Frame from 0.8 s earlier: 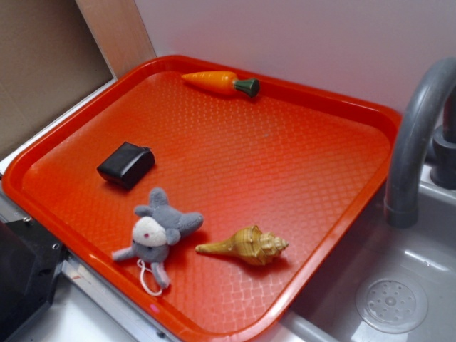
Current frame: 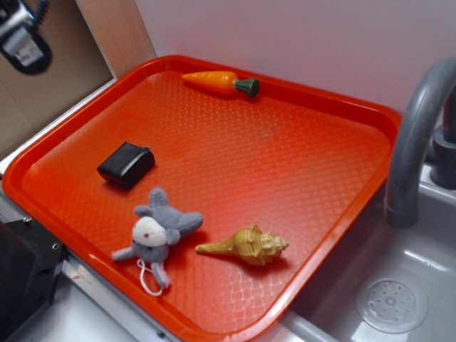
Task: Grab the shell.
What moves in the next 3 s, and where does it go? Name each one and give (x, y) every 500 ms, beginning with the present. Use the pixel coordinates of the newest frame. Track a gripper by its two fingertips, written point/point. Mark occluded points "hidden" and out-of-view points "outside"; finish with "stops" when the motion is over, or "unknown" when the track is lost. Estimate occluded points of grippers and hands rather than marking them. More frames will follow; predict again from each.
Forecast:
yellow-brown spiral shell: (247, 246) (247, 246) (247, 246) (247, 246) (247, 246) (204, 186) (178, 150)
gray plush bunny: (158, 232) (158, 232) (158, 232) (158, 232) (158, 232) (150, 219) (145, 212)
robot's right gripper: (35, 26)/(46, 52) (186, 78)/(177, 125) (255, 194)/(239, 249) (276, 237)/(261, 296) (284, 241)/(273, 286) (246, 210)/(239, 248) (174, 82)/(189, 101)

